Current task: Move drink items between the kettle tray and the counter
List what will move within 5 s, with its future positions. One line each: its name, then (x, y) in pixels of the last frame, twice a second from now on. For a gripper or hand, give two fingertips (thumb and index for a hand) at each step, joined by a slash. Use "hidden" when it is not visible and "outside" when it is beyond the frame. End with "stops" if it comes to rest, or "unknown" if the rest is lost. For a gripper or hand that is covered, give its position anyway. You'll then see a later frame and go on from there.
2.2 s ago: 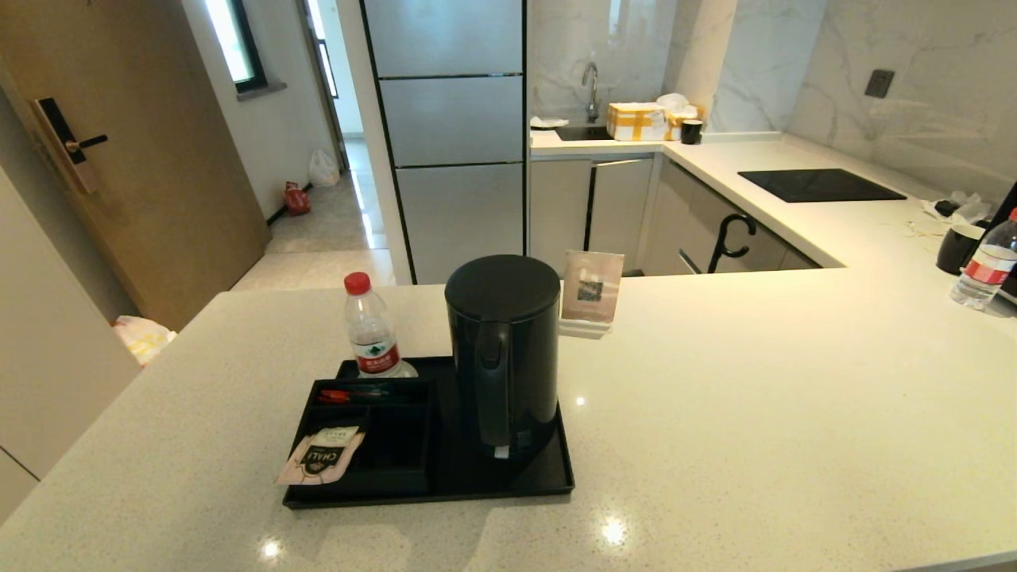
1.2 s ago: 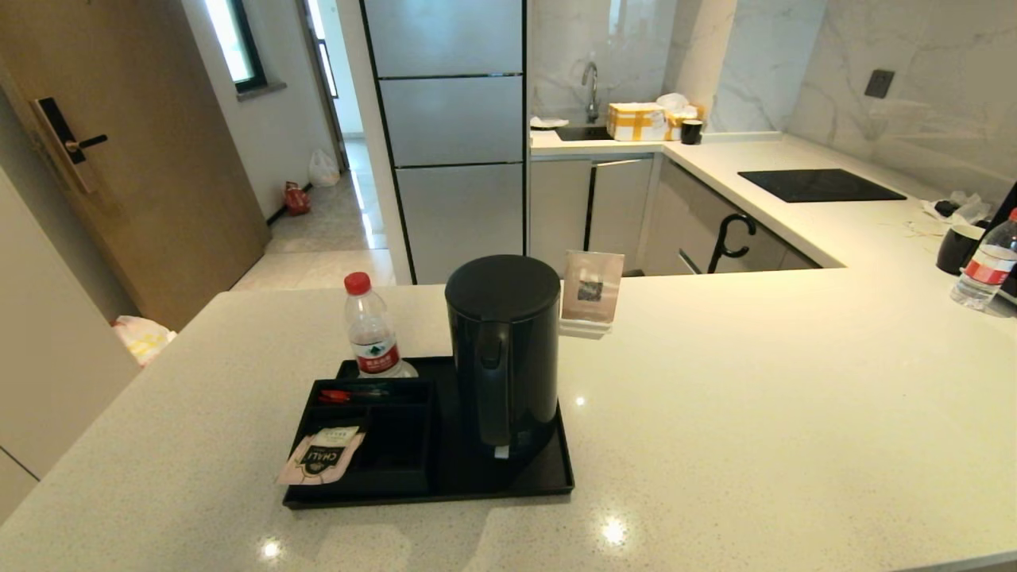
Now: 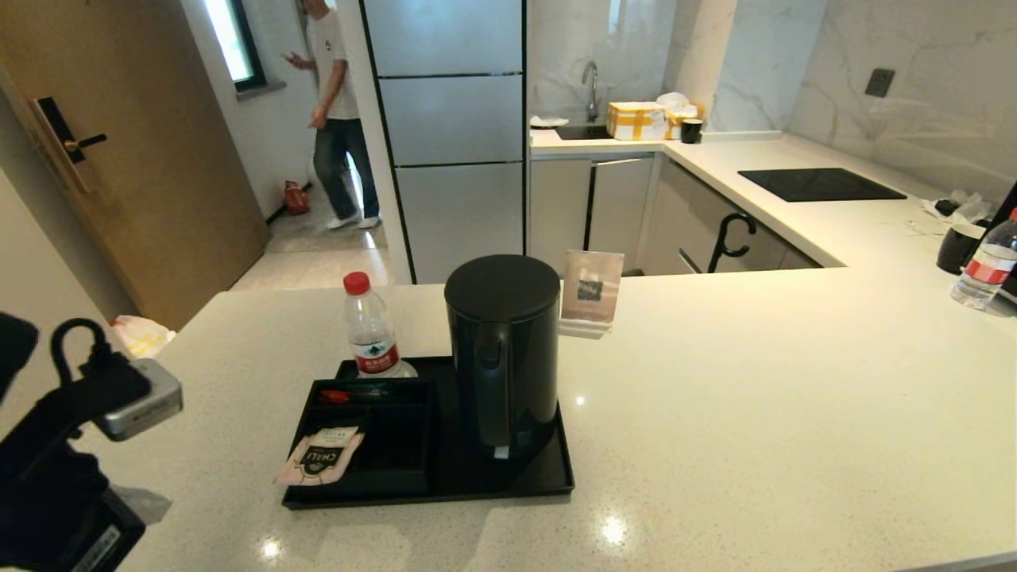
pink and black tea packet: (321, 456) (321, 456) (321, 456) (321, 456) (321, 456) (321, 456) (323, 455) (324, 449) (323, 445) (267, 365) (194, 384)
hand on the left: (291, 52)/(286, 59) (228, 64)/(223, 68) (185, 74)/(179, 81) (113, 85)/(102, 88) (28, 121)/(20, 129) outside outside outside outside outside outside
hand on the right: (310, 125)/(316, 130) (343, 130)/(349, 135) (299, 149)/(306, 155) (235, 170)/(239, 182) (239, 213)/(248, 222) outside outside outside outside outside outside
robot's left gripper: (154, 508)/(157, 510) (249, 472)/(251, 476) (304, 455)/(329, 508) (301, 448)/(337, 517) (304, 425)/(351, 490) (312, 424)/(361, 489) (322, 443)/(345, 474) (328, 455)/(330, 458) (326, 435)/(328, 437) (299, 388)/(302, 389) (166, 343)/(171, 342)

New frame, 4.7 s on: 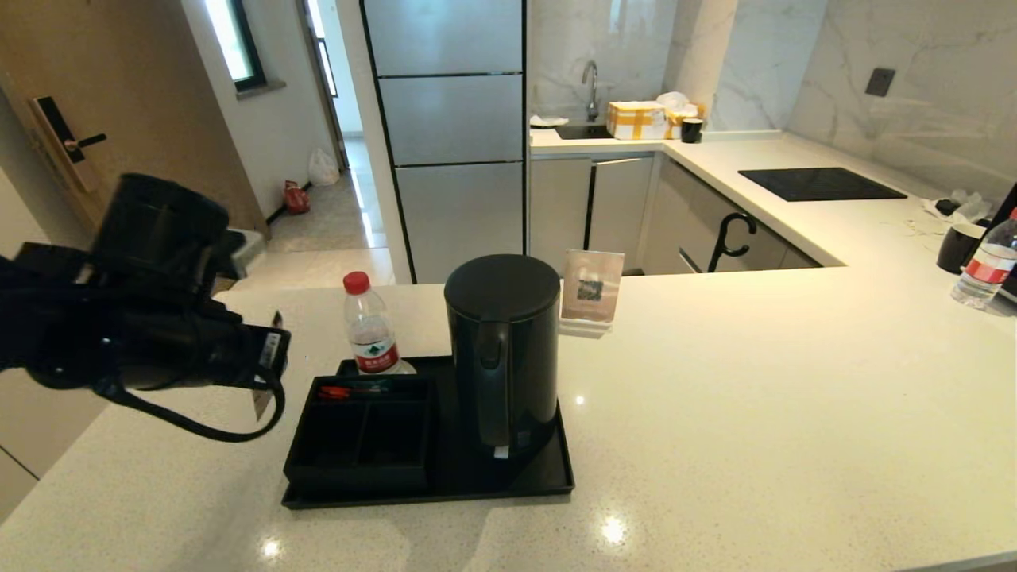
pink and black tea packet: (267, 365) (157, 394) (185, 440) (213, 476) stops
hand on the left: outside outside (8, 300)/(11, 315) outside (86, 103)/(95, 116) outside (249, 91)/(254, 98) (282, 88)/(287, 94) (307, 86)/(312, 91) (285, 85)/(289, 91) (110, 85)/(106, 98)
hand on the right: outside outside outside outside outside outside outside outside (221, 171)/(218, 179) (219, 166)/(216, 175) (187, 200)/(193, 208)
robot's left gripper: (257, 357)/(261, 357) (146, 374)/(150, 374) (177, 440)/(180, 439) (176, 455)/(216, 447) (157, 456)/(233, 442) (158, 442)/(247, 427) (150, 414)/(248, 395) (99, 429)/(158, 417) outside outside outside

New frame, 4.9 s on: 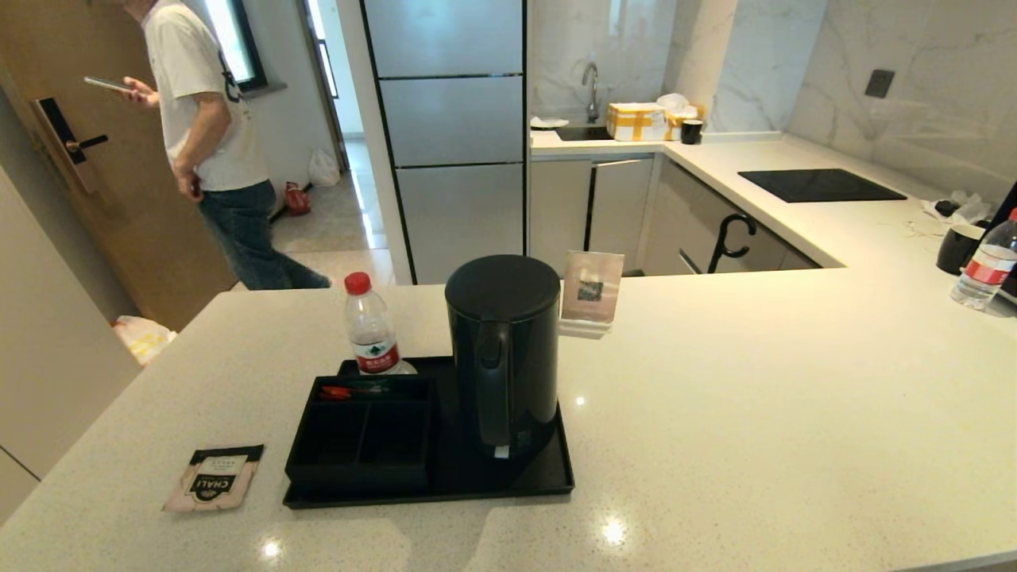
hand on the left: (125, 79)/(121, 92) (12, 121)/(7, 132) outside outside outside outside outside outside outside outside outside
hand on the right: (192, 192)/(197, 202) (152, 247)/(167, 251) (46, 313)/(68, 315) outside outside outside outside outside outside outside outside

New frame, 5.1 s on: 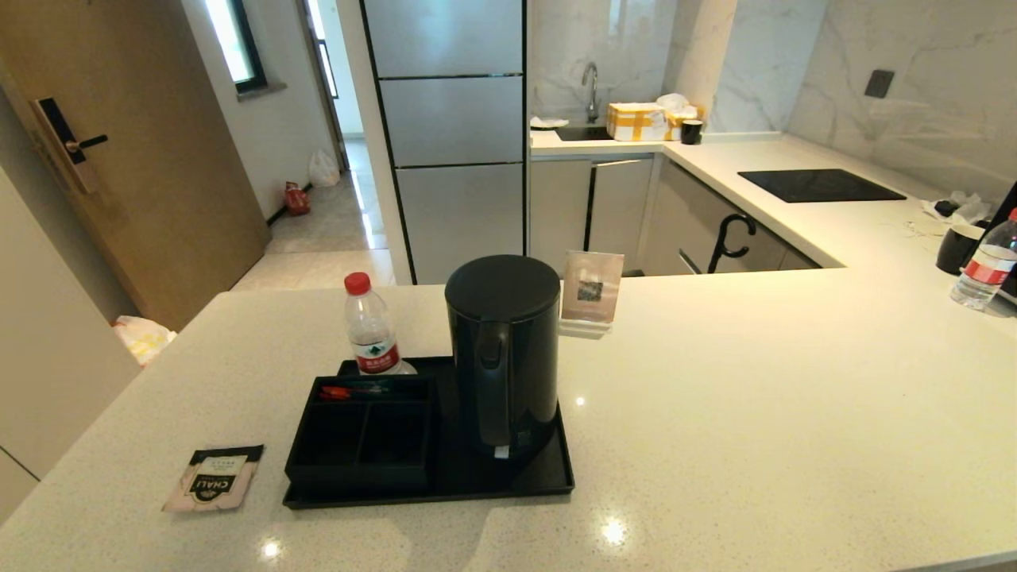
robot's right gripper: outside outside outside outside outside outside outside outside (1011, 514)/(1011, 513) (883, 471)/(883, 470) (739, 454)/(740, 452)

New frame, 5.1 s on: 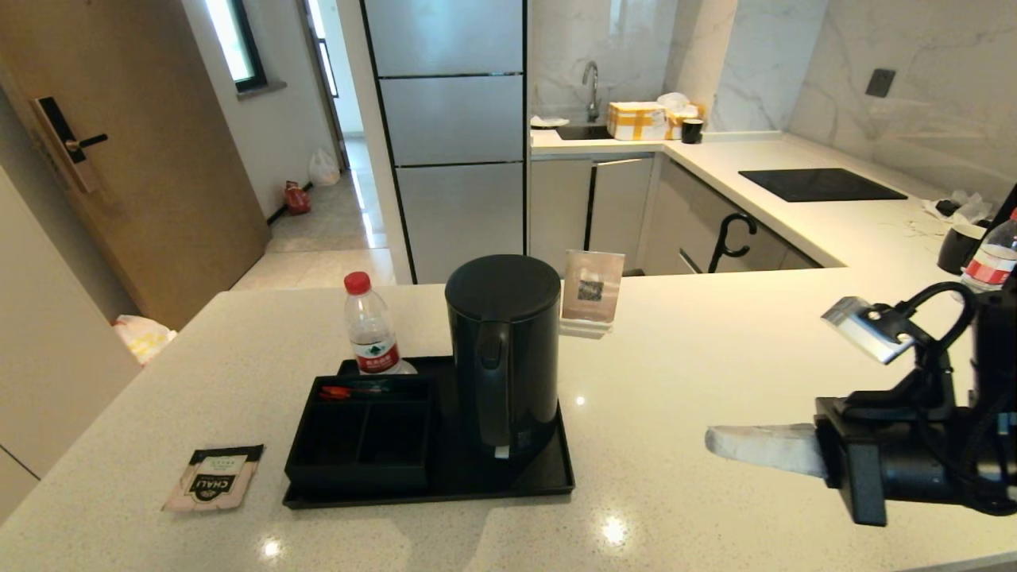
robot's right gripper: (703, 450)/(703, 449) (626, 456)/(626, 454) (591, 451)/(606, 421) (544, 460)/(570, 409) (503, 454)/(537, 395) (484, 448)/(522, 391) (468, 450)/(508, 392) (451, 446)/(495, 388) (420, 450)/(468, 388) (412, 444)/(455, 393) (431, 420)/(445, 405)

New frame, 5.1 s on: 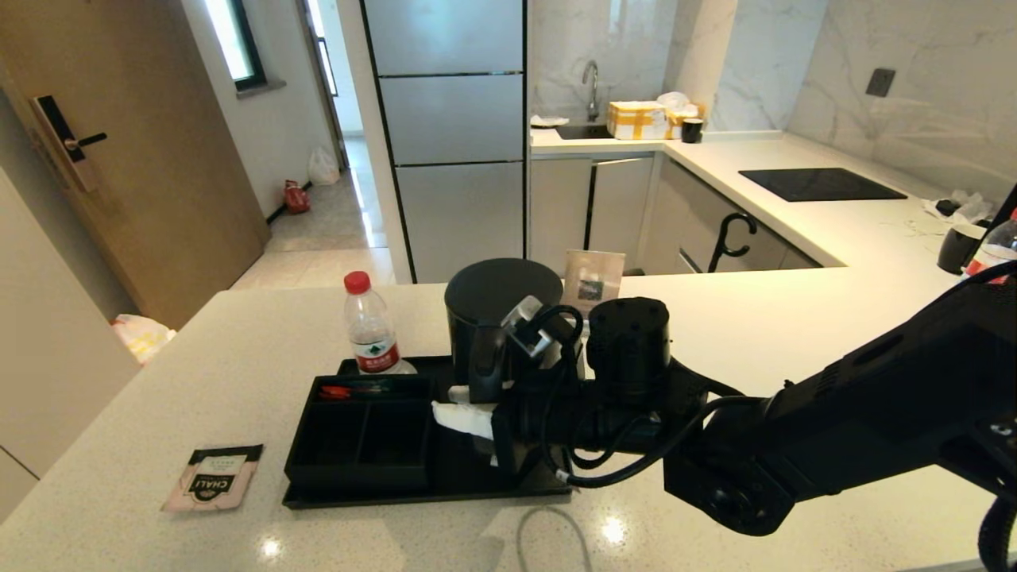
black electric kettle: (504, 361) (505, 361) (526, 362) (551, 349) (577, 332) (597, 305) (617, 288) (644, 283) (676, 277) (714, 269) (720, 265)
robot's right gripper: (431, 420)/(445, 405) (432, 419)/(446, 404) (450, 377)/(462, 365) (472, 335)/(484, 325) (482, 323)/(494, 313) (514, 283)/(525, 275) (533, 260)/(544, 254) (568, 239)/(579, 234) (599, 233)/(611, 229) (624, 234)/(639, 229) (630, 236)/(645, 231)

